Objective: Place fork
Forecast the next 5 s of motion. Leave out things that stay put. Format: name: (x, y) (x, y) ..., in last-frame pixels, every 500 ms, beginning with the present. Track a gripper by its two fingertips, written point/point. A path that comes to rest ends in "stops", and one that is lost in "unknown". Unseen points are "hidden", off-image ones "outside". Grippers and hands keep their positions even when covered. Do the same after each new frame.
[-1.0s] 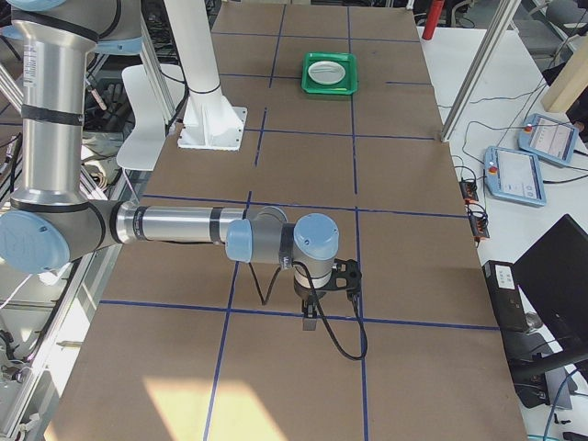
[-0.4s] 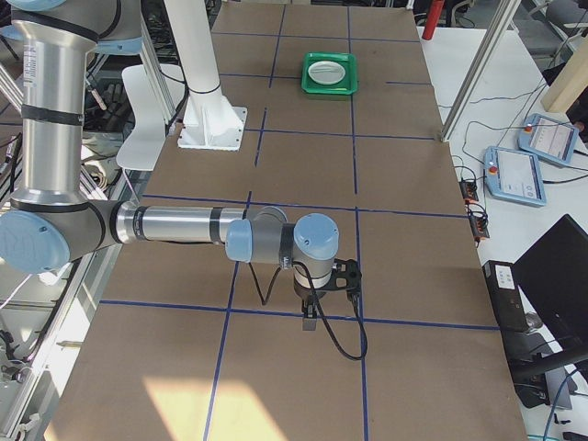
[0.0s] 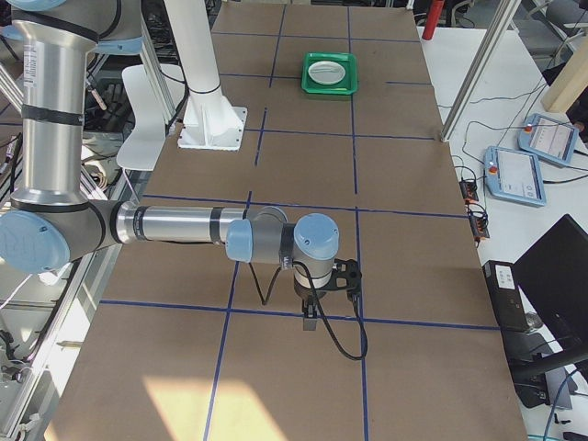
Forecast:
pale plastic fork: (326, 71) (326, 71) (326, 71) (326, 71) (326, 71) (326, 71) (326, 71) (329, 63) (332, 54) stops
right gripper: outside outside (333, 47)/(333, 44) (330, 59)/(330, 56) (327, 70)/(327, 67) (325, 72)/(325, 70) (323, 73)/(323, 71) (326, 65)/(326, 63) (329, 56)/(329, 54) stops

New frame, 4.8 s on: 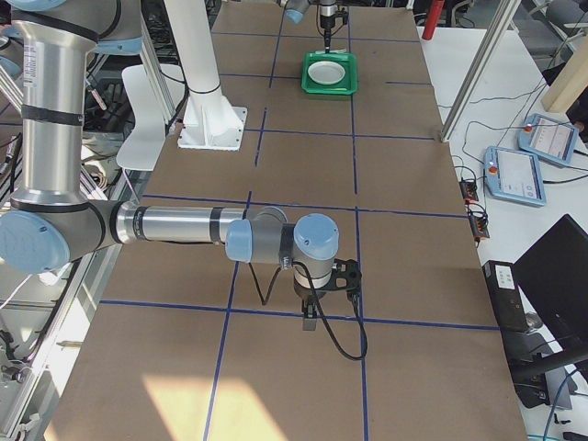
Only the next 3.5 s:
right gripper: (327, 53)/(327, 51) (328, 55)/(328, 53) (329, 39)/(329, 37) (331, 21)/(331, 18) (332, 10)/(332, 7) outside outside outside

